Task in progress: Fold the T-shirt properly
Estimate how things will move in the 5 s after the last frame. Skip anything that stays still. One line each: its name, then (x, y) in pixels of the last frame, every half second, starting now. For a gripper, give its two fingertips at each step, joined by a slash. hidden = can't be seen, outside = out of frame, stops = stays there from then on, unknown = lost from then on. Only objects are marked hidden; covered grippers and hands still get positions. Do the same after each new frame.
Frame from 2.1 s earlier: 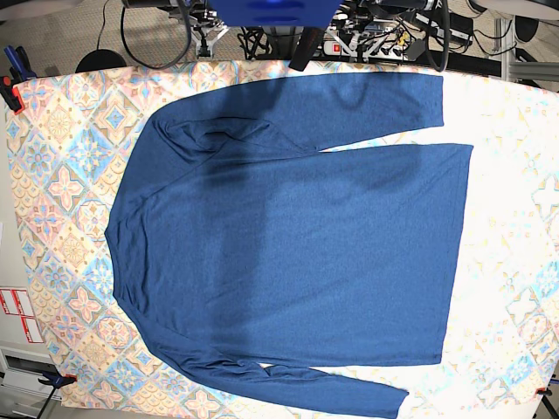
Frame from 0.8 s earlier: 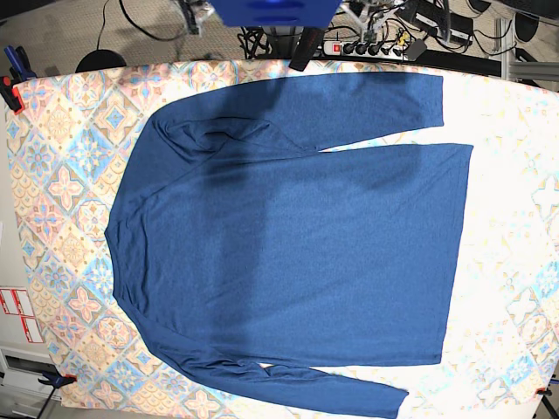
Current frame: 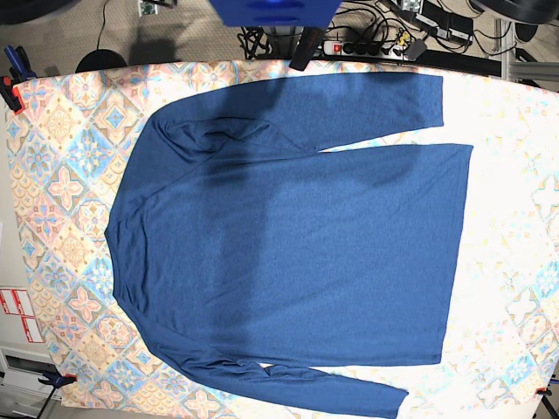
blue long-sleeved T-shirt: (292, 239) (292, 239) (292, 239) (292, 239) (292, 239) (292, 239) (293, 239) (293, 239) (293, 239) (293, 240) (287, 259)
robot's left gripper: outside (422, 34)/(422, 34) (454, 79)/(442, 80) (449, 80)/(434, 82) (432, 74)/(415, 76) (420, 76)/(419, 76) (441, 89)/(440, 89) (442, 87)/(441, 88) (443, 88)/(442, 88) (444, 90)/(443, 90) (468, 135)/(467, 135)
robot's right gripper: outside (104, 30)/(104, 30) (103, 69)/(102, 69) (109, 76)/(109, 76) (109, 77)/(109, 77) (108, 91)/(108, 91) (139, 124)/(122, 125) (144, 154)/(127, 153) (149, 155)/(133, 155) (144, 159)/(143, 159) (126, 157)/(125, 157)

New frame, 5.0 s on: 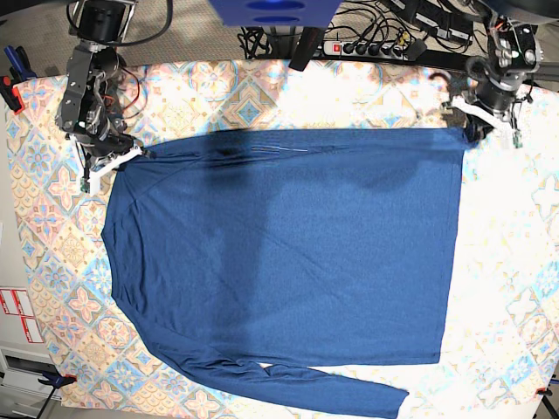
blue long-sleeved T-shirt: (287, 258) (287, 265) (287, 267) (287, 267) (287, 267) (287, 267) (287, 266) (286, 271) (284, 285) (285, 290) (286, 295)
robot's left gripper: (467, 132)/(466, 132) (479, 183)/(478, 183) (464, 170)/(463, 171) (466, 140)/(450, 148) (461, 141)/(446, 150) (451, 146)/(439, 155) (446, 142)/(445, 142) (474, 180)/(474, 180) (467, 214)/(467, 215) (465, 245)/(465, 246) (463, 241)/(462, 242)
robot's right gripper: (126, 157)/(125, 157) (124, 169)/(123, 169) (124, 186)/(123, 186) (129, 185)/(128, 185) (129, 185)/(128, 185) (129, 185)/(128, 185) (129, 184)/(128, 184) (127, 185)/(126, 185) (126, 217)/(125, 217) (128, 248)/(127, 248) (121, 250)/(121, 249)

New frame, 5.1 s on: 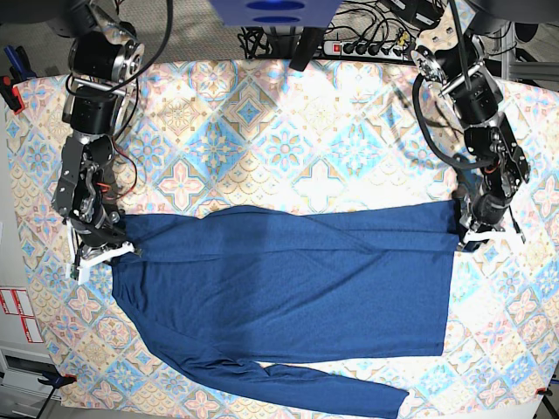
robot's left gripper: (463, 246)/(463, 246) (464, 262)/(464, 263) (470, 236)/(461, 246) (450, 227)/(441, 236) (444, 210)/(436, 219) (442, 208)/(434, 218) (428, 225)/(427, 225) stops
robot's right gripper: (120, 252)/(120, 252) (118, 267)/(118, 266) (117, 234)/(107, 229) (121, 229)/(109, 224) (121, 229)/(109, 224) (121, 229)/(109, 224) (122, 225)/(111, 220) (138, 239)/(122, 229) (142, 242)/(126, 231) (119, 237)/(105, 224) (131, 232)/(118, 218)

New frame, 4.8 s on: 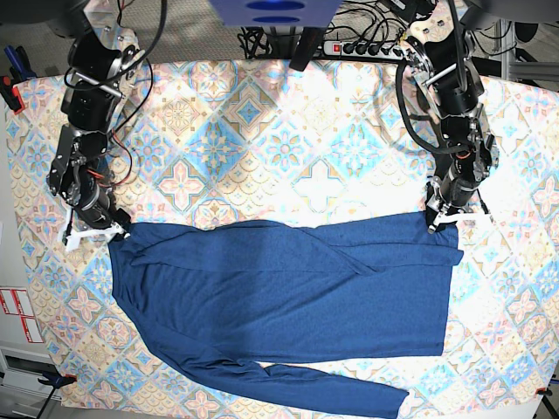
blue long-sleeved T-shirt: (287, 301) (287, 301) (290, 296) (284, 270) (279, 231) (278, 215) (278, 198) (279, 195) stops
robot's left gripper: (428, 225)/(427, 226) (428, 225)/(427, 226) (439, 215)/(438, 216) (451, 192)/(450, 193) (452, 146)/(451, 146) (461, 120)/(460, 120) (460, 109)/(459, 109) (461, 104)/(459, 105) (473, 91)/(458, 99) (511, 158)/(492, 166) (487, 237)/(468, 246)
robot's right gripper: (129, 229)/(115, 216) (141, 239)/(129, 226) (135, 234)/(133, 233) (120, 199)/(119, 199) (105, 155)/(104, 154) (105, 121)/(104, 121) (105, 117)/(104, 116) (102, 114)/(96, 110) (90, 115)/(83, 110) (82, 166)/(75, 161) (111, 218)/(101, 217)

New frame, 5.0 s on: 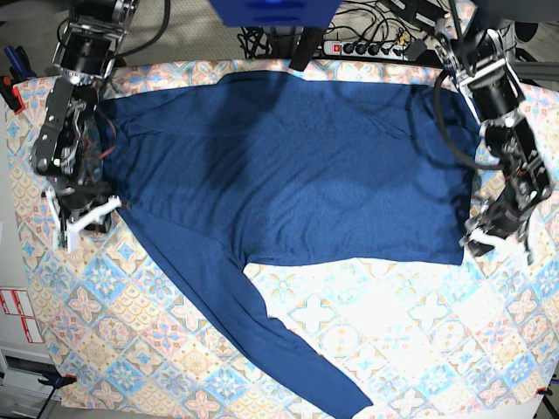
blue long-sleeved T-shirt: (279, 194) (279, 194) (279, 194) (279, 194) (279, 194) (281, 194) (282, 193) (281, 192) (278, 186) (270, 177) (267, 171)
robot's left gripper: (487, 237)/(468, 246) (468, 244)/(449, 253) (464, 235)/(446, 243) (446, 228)/(431, 233) (441, 226)/(440, 226) (445, 227)/(444, 227) (458, 237)/(457, 238) (457, 237)/(456, 238) (457, 227)/(456, 227) (461, 195)/(459, 195) (458, 160)/(456, 160)
robot's right gripper: (111, 218)/(101, 217) (111, 225)/(101, 224) (111, 225)/(101, 224) (111, 225)/(101, 223) (113, 227)/(102, 225) (150, 239)/(129, 240) (156, 231)/(135, 234) (151, 232)/(150, 232) (121, 229)/(120, 229) (112, 186)/(111, 187) (102, 163)/(101, 163)

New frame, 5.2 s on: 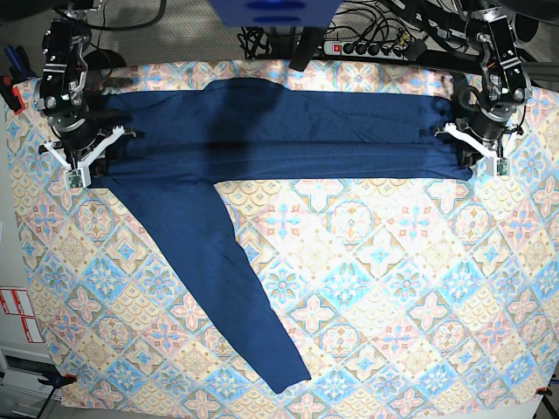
blue long-sleeved T-shirt: (267, 169) (266, 168) (266, 168) (266, 168) (266, 168) (266, 168) (266, 164) (268, 159) (271, 153) stops
robot's left gripper: (460, 159)/(458, 159) (454, 146)/(452, 146) (463, 153)/(443, 155) (468, 175)/(450, 180) (464, 172)/(446, 177) (464, 172)/(446, 178) (463, 171)/(446, 177) (464, 170)/(446, 176) (462, 172)/(445, 177) (463, 172)/(445, 177) (451, 179)/(433, 184)
robot's right gripper: (103, 163)/(102, 163) (104, 148)/(103, 148) (107, 148)/(92, 150) (155, 235)/(139, 239) (170, 254)/(156, 259) (171, 246)/(158, 252) (191, 231)/(182, 235) (201, 210)/(200, 210) (253, 168)/(252, 169) (284, 112)/(283, 113) (271, 110)/(258, 127)

